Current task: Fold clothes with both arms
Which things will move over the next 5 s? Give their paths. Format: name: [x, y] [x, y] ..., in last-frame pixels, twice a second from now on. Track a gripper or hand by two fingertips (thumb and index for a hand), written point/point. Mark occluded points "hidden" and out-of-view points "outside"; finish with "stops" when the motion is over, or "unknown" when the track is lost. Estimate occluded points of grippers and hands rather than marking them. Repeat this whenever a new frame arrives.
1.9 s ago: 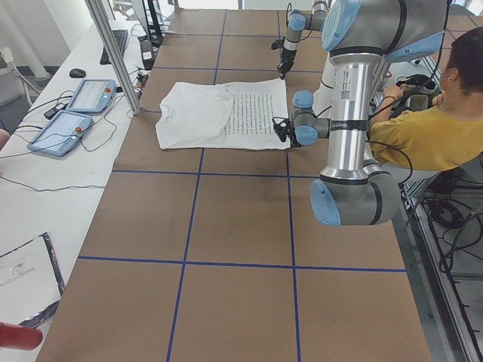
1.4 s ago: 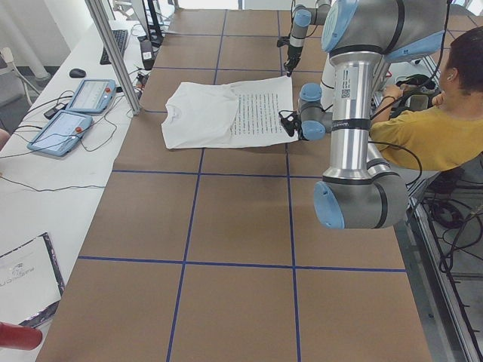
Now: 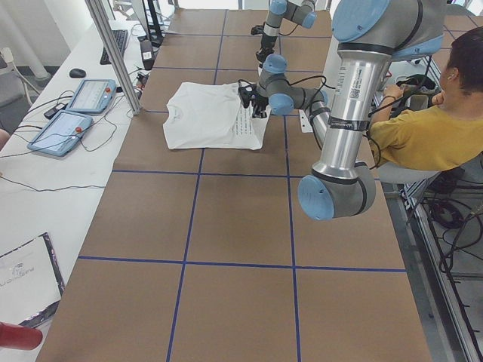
white printed T-shirt: [217, 114] [213, 114] [208, 114] [204, 114] stops
robot's left gripper: [254, 117]/[254, 117] [227, 123]/[227, 123] [205, 125]/[205, 125] [190, 130]/[190, 130] [183, 137]/[183, 137] [178, 139]/[178, 139] [176, 142]/[176, 141] [176, 144]/[176, 144] [176, 145]/[176, 145] [175, 145]/[174, 143] [171, 144]/[170, 141]
robot's right gripper: [261, 68]/[261, 67] [240, 63]/[240, 63] [223, 61]/[223, 60] [212, 68]/[213, 67] [201, 73]/[202, 73] [195, 73]/[195, 73] [193, 76]/[194, 75] [193, 77]/[194, 77] [192, 79]/[192, 78] [190, 79]/[192, 78] [186, 77]/[194, 73]

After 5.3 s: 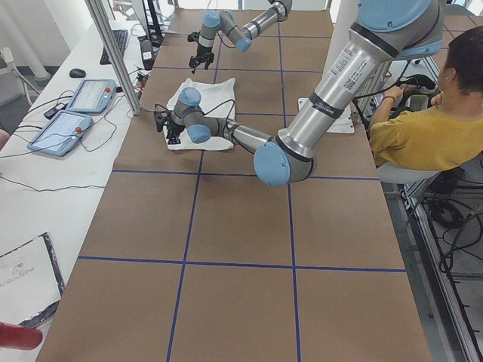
white printed T-shirt: [201, 115] [201, 115] [201, 115] [202, 115] [202, 115] [208, 112] [228, 104] [239, 99] [248, 97] [256, 94] [259, 94]
robot's left gripper: [170, 144]/[168, 139] [170, 145]/[168, 140] [170, 146]/[169, 141] [170, 146]/[169, 141] [170, 146]/[169, 141] [170, 146]/[169, 141] [176, 137]/[175, 132] [207, 122]/[205, 117] [236, 122]/[233, 115] [251, 125]/[246, 118] [262, 127]/[257, 120]
robot's right gripper: [194, 73]/[206, 70] [218, 76]/[229, 73] [227, 82]/[238, 79] [230, 85]/[240, 82] [234, 86]/[235, 85] [238, 81]/[239, 81] [268, 75]/[268, 75] [298, 76]/[299, 76] [309, 77]/[309, 77] stops

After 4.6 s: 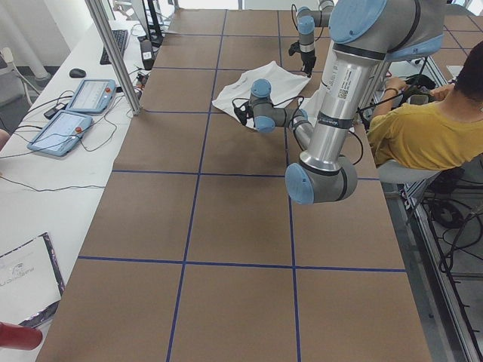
white printed T-shirt: [259, 94] [259, 94] [259, 94] [260, 94] [260, 94] [260, 94] [259, 94] [259, 95] [258, 96] [245, 102] [234, 108]
hand on the right: [433, 97]/[429, 91] [434, 96]/[431, 90] [435, 95]/[432, 90] [435, 94]/[432, 88] [430, 93]/[428, 85] [425, 91]/[423, 83] [417, 97]/[414, 89] [408, 104]/[404, 98] [400, 110]/[395, 106] stops
robot's left gripper: [255, 126]/[250, 119] [262, 127]/[257, 120] [261, 126]/[258, 122] [254, 124]/[254, 124] [248, 124]/[247, 124] [253, 125]/[249, 119] [259, 128]/[254, 121] [258, 128]/[256, 126] [251, 129]/[251, 128] [212, 127]/[212, 127] [186, 127]/[186, 126]
robot's right gripper: [309, 77]/[310, 77] [309, 77]/[309, 76] [308, 76]/[308, 76] [308, 76]/[308, 76] [308, 76]/[308, 76] [303, 76]/[307, 73] [282, 69]/[293, 63] [276, 67]/[287, 61] [275, 69]/[286, 63] [274, 69]/[285, 63] [269, 70]/[280, 65]

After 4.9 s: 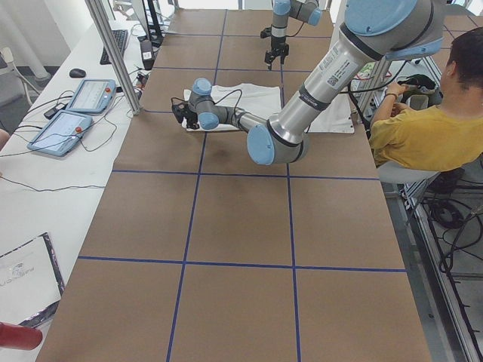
robot's left gripper: [188, 127]/[188, 127] [185, 126]/[181, 119] [188, 128]/[185, 120] [189, 131]/[185, 123] [189, 131]/[185, 123] [190, 127]/[187, 118] [194, 119]/[190, 111] [197, 116]/[193, 108] stops
robot's right gripper: [270, 70]/[281, 64] [265, 78]/[276, 73] [273, 87]/[277, 78] [272, 91]/[274, 81] [269, 92]/[270, 81] [267, 82]/[269, 71] [267, 80]/[274, 71] [268, 86]/[279, 82] [265, 90]/[276, 87] [266, 91]/[277, 88] [269, 92]/[277, 90]

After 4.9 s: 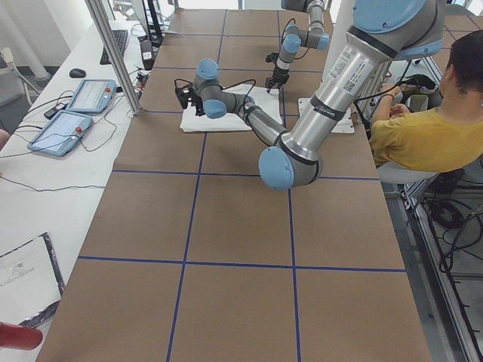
hand on the left: [397, 92]/[401, 87] [398, 92]/[402, 86] [400, 91]/[404, 86] [401, 91]/[405, 86] [401, 91]/[405, 86] [401, 92]/[406, 87] [403, 93]/[408, 88] [393, 93]/[397, 88] [383, 93]/[387, 88] outside outside
robot's left gripper: [197, 115]/[193, 106] [198, 114]/[194, 106] [198, 114]/[194, 106] [198, 114]/[194, 106] [198, 114]/[194, 105] [199, 113]/[195, 104] [223, 110]/[217, 102] [260, 119]/[254, 112] [279, 127]/[272, 120] [284, 128]/[277, 121] [281, 124]/[281, 123]

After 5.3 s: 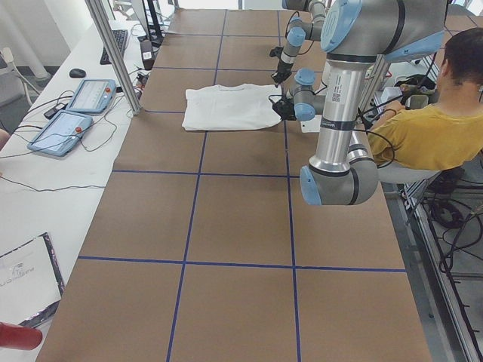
white printed T-shirt: [232, 108] [234, 108] [235, 107] [235, 107] [232, 108] [227, 108] [223, 109] [220, 109] stops
robot's left gripper: [282, 119]/[282, 119] [293, 105]/[292, 105] [281, 97]/[280, 97] [255, 97]/[255, 97] [235, 106]/[235, 105] [220, 114]/[219, 113] [208, 116]/[208, 116] [203, 119]/[203, 118] [194, 127]/[191, 121] [189, 130]/[183, 114] [192, 140]/[192, 123]
robot's right gripper: [277, 87]/[277, 86] [284, 77]/[285, 76] [276, 69]/[276, 69] [254, 68]/[255, 67] [234, 76]/[234, 75] [220, 84]/[220, 84] [211, 84]/[212, 83] [206, 84]/[207, 83] [197, 86]/[205, 83] [192, 80]/[203, 74] [198, 59]/[206, 54]

